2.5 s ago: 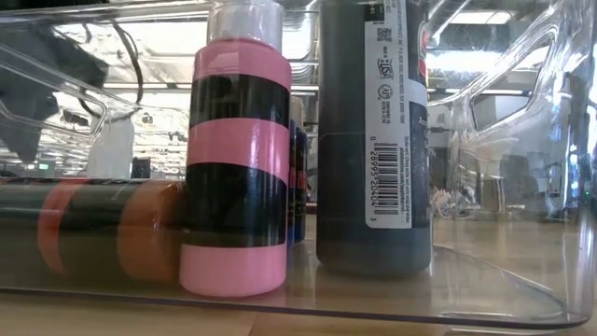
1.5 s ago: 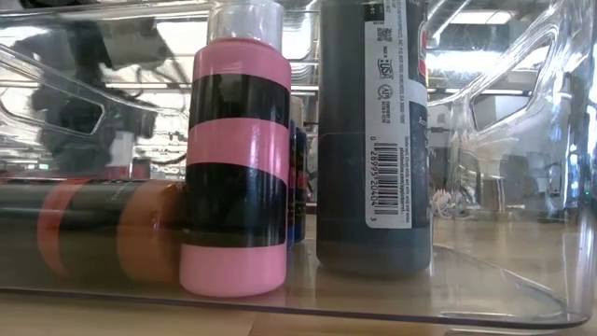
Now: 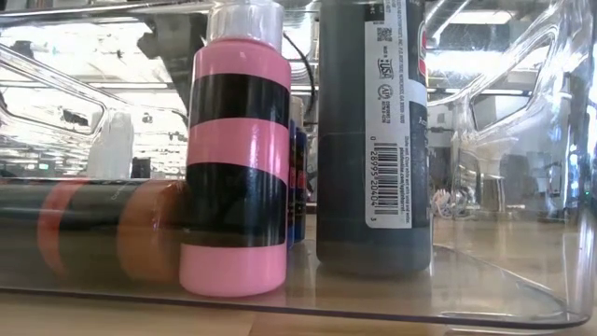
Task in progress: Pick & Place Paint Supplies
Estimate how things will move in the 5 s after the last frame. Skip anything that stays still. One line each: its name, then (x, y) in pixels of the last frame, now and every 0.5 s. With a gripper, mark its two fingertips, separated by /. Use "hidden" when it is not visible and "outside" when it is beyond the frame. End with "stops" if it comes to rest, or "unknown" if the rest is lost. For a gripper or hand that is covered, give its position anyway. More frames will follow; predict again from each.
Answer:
robot's left gripper: (246, 183)/(248, 171) (230, 113)/(243, 91) (181, 145)/(198, 121) (161, 150)/(179, 127) (140, 164)/(160, 138) (147, 155)/(166, 126) (153, 148)/(170, 119) (154, 146)/(171, 117) (156, 143)/(173, 112) stops
robot's right gripper: outside/(314, 26) (290, 63)/(299, 96) (275, 146)/(279, 160) (258, 149)/(261, 160) (260, 147)/(261, 159) (253, 187)/(255, 194) (248, 184)/(251, 191) (250, 185)/(253, 192) (254, 187)/(250, 189) (268, 227)/(262, 228) (252, 215)/(250, 217)

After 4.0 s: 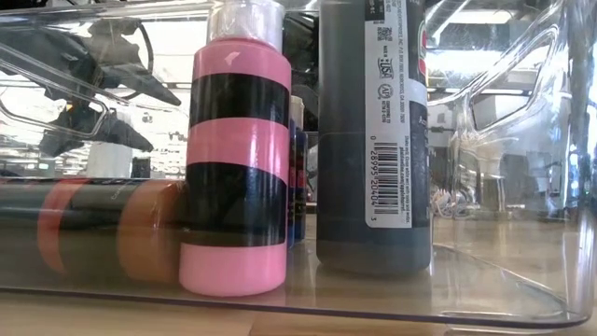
robot's left gripper: (156, 143)/(173, 112) (157, 141)/(174, 111) (157, 141)/(174, 110) (157, 141)/(174, 110) (157, 141)/(174, 110) (157, 140)/(174, 110) (159, 138)/(176, 107) (164, 131)/(180, 100) (166, 49)/(170, 13) outside outside
robot's right gripper: (254, 187)/(250, 189) (268, 230)/(262, 230) (251, 213)/(249, 215) (243, 203)/(243, 206) (240, 202)/(240, 206) (241, 203)/(242, 208) (251, 236)/(251, 239) (254, 217)/(257, 225) (239, 81)/(243, 99) outside/(246, 6) outside

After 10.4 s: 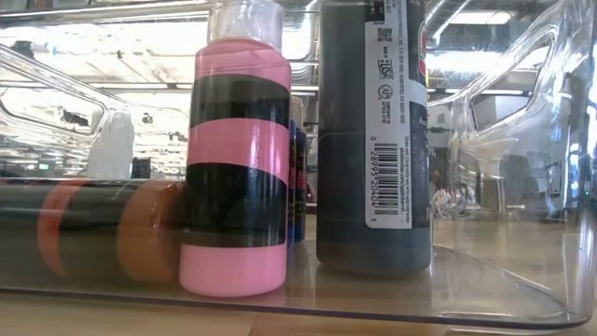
red paint bottle: hidden (375, 4) (379, 16) (362, 30) (368, 44) (373, 58) (379, 73) (374, 74) (375, 78) (380, 93) (388, 106)
black paint bottle: (373, 127) (370, 128) (370, 128) (367, 128) (365, 128) (364, 128) (363, 128) stops

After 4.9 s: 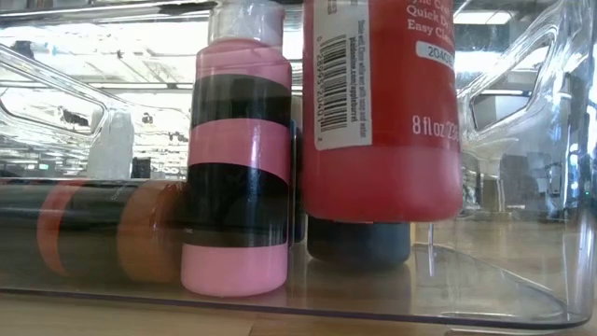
red paint bottle: (382, 97) (416, 142) (436, 145) (441, 146) (441, 146) (441, 146) (441, 146) (441, 146) (443, 146) (445, 146) (468, 146)
black paint bottle: (359, 128) (359, 128) (359, 128) (359, 128) (359, 128) (359, 128) (359, 128) (359, 128) (363, 128) (368, 128) (379, 128)
robot's left gripper: outside outside outside outside outside outside (278, 12)/outside (297, 29)/(297, 8) (317, 38)/(318, 20) (325, 29)/(326, 9) (327, 49)/(329, 27)

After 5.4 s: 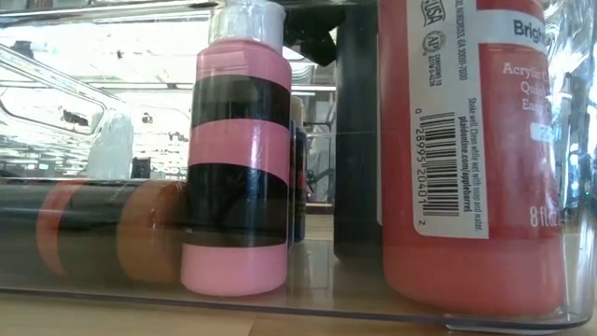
black paint bottle: (384, 127) (393, 126) (398, 126) (401, 126) (404, 126) stops
robot's left gripper: (332, 50)/(334, 34) (337, 42)/(337, 41) (344, 42)/(344, 42) (351, 40)/(351, 40) (326, 66)/(326, 66) (335, 96)/(335, 96) (335, 99)/(335, 99) (339, 106)/(339, 106) (343, 103)/(343, 103) (347, 100)/(347, 100) (312, 52)/(312, 52)

